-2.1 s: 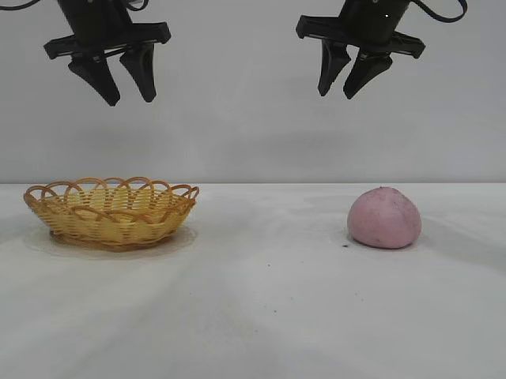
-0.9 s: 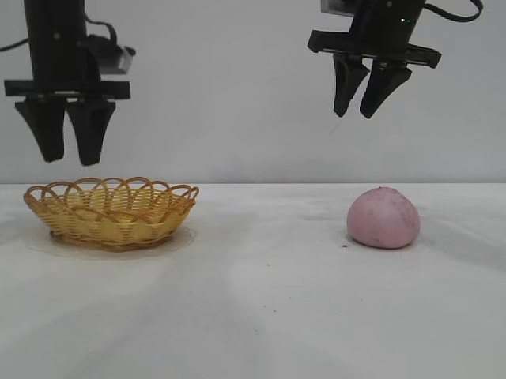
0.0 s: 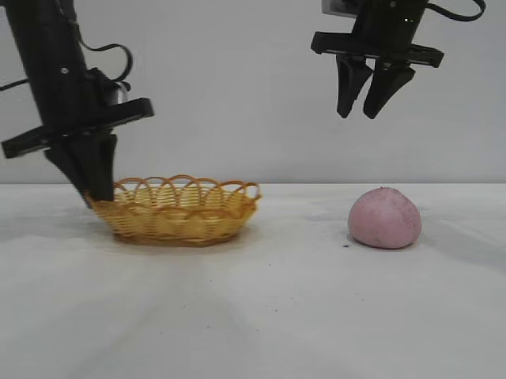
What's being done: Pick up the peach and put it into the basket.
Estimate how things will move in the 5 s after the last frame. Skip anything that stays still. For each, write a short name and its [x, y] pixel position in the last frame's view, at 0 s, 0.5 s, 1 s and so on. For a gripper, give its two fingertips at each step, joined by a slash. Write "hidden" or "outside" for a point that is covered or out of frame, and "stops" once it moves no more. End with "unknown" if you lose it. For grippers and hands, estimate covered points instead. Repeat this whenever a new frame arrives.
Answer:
yellow wicker basket: [176, 211] [234, 211] [221, 213] stops
pink peach: [383, 218] [383, 218] [383, 218] [383, 218] [383, 218] [383, 218] [383, 218] [383, 218] [383, 218] [383, 218] [373, 166]
left gripper: [90, 207]/[104, 202] [142, 209]/[160, 201] [51, 165]/[98, 164] [0, 152]/[17, 151] outside outside outside outside outside outside outside
right gripper: [343, 117]/[371, 118] [344, 118]/[372, 118] [345, 118]/[373, 119] [346, 119]/[374, 120] [345, 119]/[373, 120] [339, 117]/[367, 119] [338, 118]/[366, 120] [340, 119]/[368, 122] [366, 143]/[395, 146] [352, 187]/[381, 189] [360, 151]/[377, 146]

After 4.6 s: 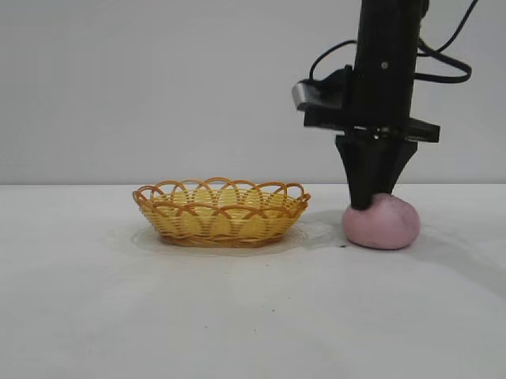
pink peach: [381, 221] [370, 145] [266, 123] [248, 181] [236, 203] stops
right gripper: [361, 208]/[382, 203] [360, 129]/[375, 123] [261, 103]/[276, 98] [241, 162]/[256, 157] [223, 144]/[251, 146] [350, 123]/[380, 123] [449, 96]/[468, 95] [494, 78]/[504, 78] outside outside outside

